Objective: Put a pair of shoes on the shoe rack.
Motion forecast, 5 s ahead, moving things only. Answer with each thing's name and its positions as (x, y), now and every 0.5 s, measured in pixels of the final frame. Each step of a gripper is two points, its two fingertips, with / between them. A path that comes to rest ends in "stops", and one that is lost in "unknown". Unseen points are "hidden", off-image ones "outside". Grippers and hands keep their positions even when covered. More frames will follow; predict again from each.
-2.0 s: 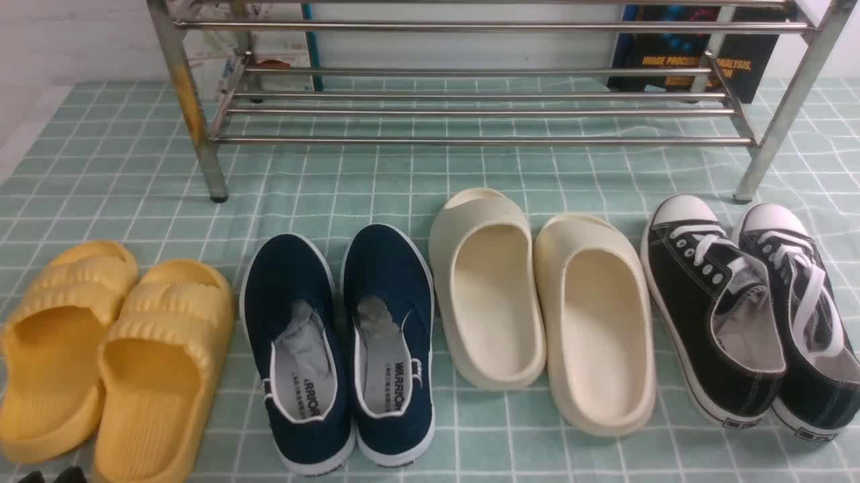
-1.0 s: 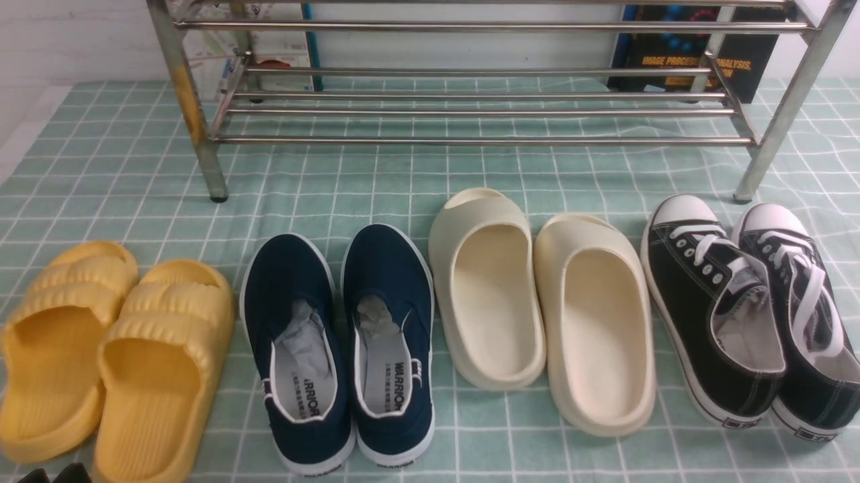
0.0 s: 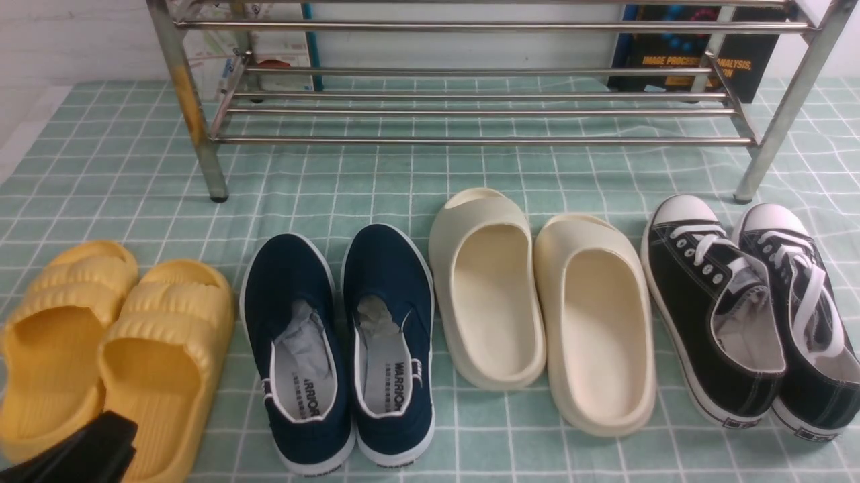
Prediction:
navy slip-on shoe: (297, 352) (297, 352) (297, 352) (297, 352) (297, 352) (298, 347) (294, 237) (267, 182) (283, 140) (293, 114) (293, 115)
robot's left gripper: (119, 444)/(118, 422) (61, 380)/(61, 380) (33, 377)/(33, 377) (207, 373)/(221, 374) (256, 372)/(315, 363) (275, 369)/(278, 369) (248, 248)/(251, 249) (231, 191)/(234, 191) (260, 152)/(262, 151) (268, 125)/(271, 124) (257, 110)/(282, 107)

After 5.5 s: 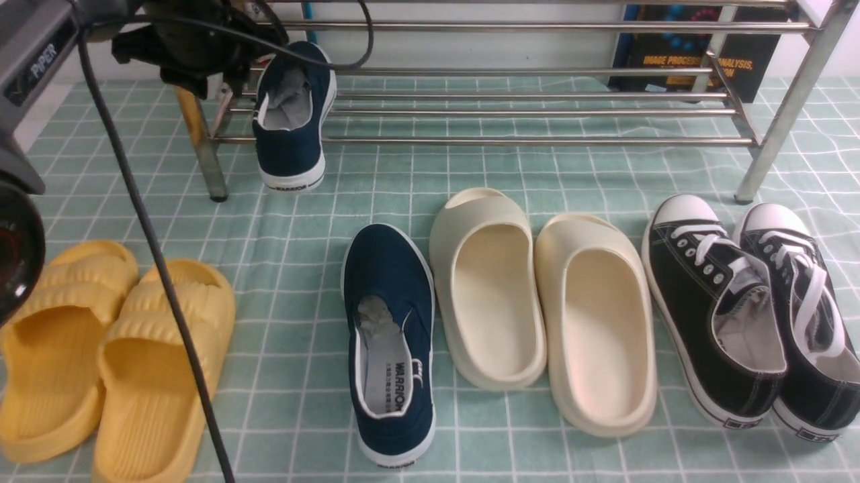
navy slip-on shoe: (293, 115) (293, 115) (293, 115) (292, 111) (291, 105) (289, 99) stops
navy slip-on shoe: (390, 343) (390, 343) (390, 343) (390, 343) (390, 343) (390, 343) (390, 343) (390, 343) (388, 338) (377, 294) (360, 187)
robot's left gripper: (217, 80)/(247, 79) (205, 58)/(205, 58) (297, 175)/(297, 175) (271, 128)/(271, 128) (280, 136)/(280, 136) (249, 114)/(283, 112) (223, 188)/(256, 185) (357, 369)/(378, 371) (356, 390)/(399, 389) (342, 328)/(343, 328) (323, 203)/(324, 203)

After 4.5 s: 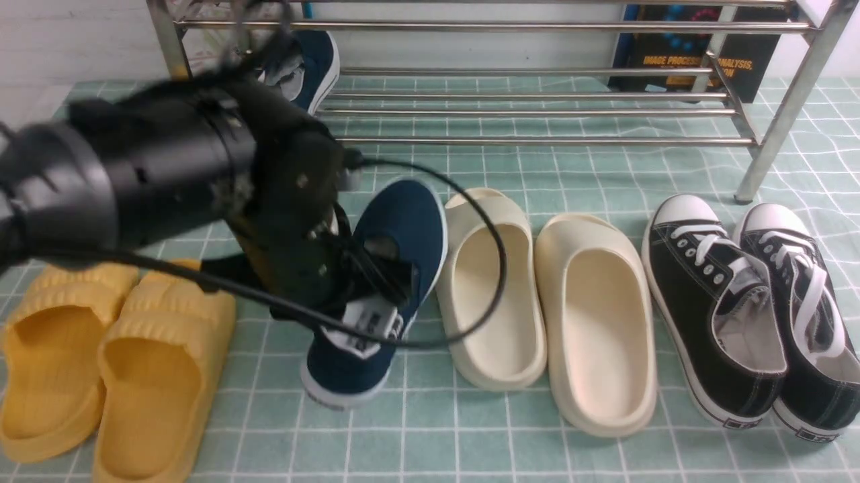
navy slip-on shoe: (376, 291) (359, 180) (360, 94) stops
robot's left gripper: (337, 312)/(339, 312) (325, 199)/(326, 199) (331, 113)/(332, 113) (336, 112)/(342, 111) (306, 73)/(333, 69) (352, 157)/(352, 157) (373, 132)/(373, 132) (339, 94)/(339, 94) (218, 23)/(218, 23) (96, 212)/(96, 212) outside

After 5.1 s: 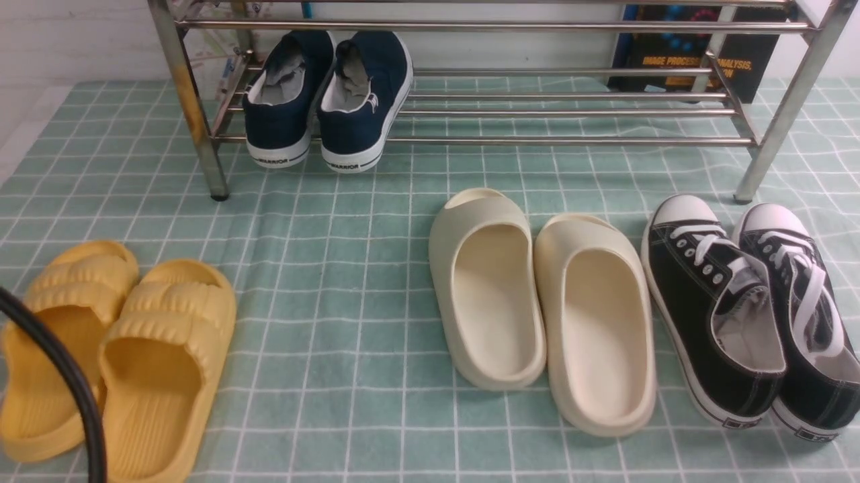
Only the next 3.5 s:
robot's left gripper: outside outside (28, 456)/(28, 456) (46, 477)/(46, 477) stops

